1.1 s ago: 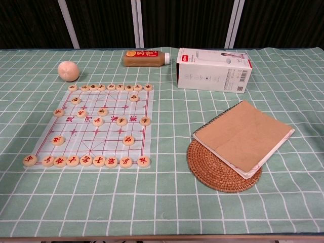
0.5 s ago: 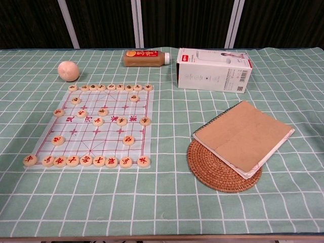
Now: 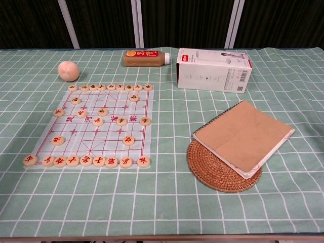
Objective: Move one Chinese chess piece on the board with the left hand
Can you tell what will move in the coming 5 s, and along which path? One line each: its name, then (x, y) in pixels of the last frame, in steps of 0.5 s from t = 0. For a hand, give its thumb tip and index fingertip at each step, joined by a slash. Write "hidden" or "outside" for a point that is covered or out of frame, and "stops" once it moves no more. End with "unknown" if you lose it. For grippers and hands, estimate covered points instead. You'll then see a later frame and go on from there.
left robot hand: outside outside (25, 105)/(35, 82) (61, 110)/(69, 94) (79, 118)/(86, 106) (90, 122)/(96, 112) (93, 125)/(100, 115) (95, 126)/(101, 116) stops

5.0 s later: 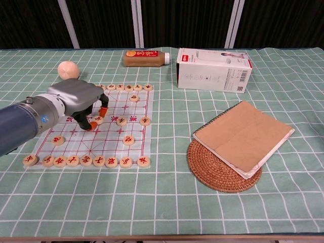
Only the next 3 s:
round wooden chess piece with red character: (98, 120) (103, 99) (97, 103) (100, 106) (102, 108) stops
left robot hand: (96, 124)/(101, 116) (101, 103)/(106, 95) (95, 106)/(100, 98) (98, 110)/(103, 102) (100, 111)/(105, 103) (99, 111)/(107, 95) (96, 102)/(108, 74)

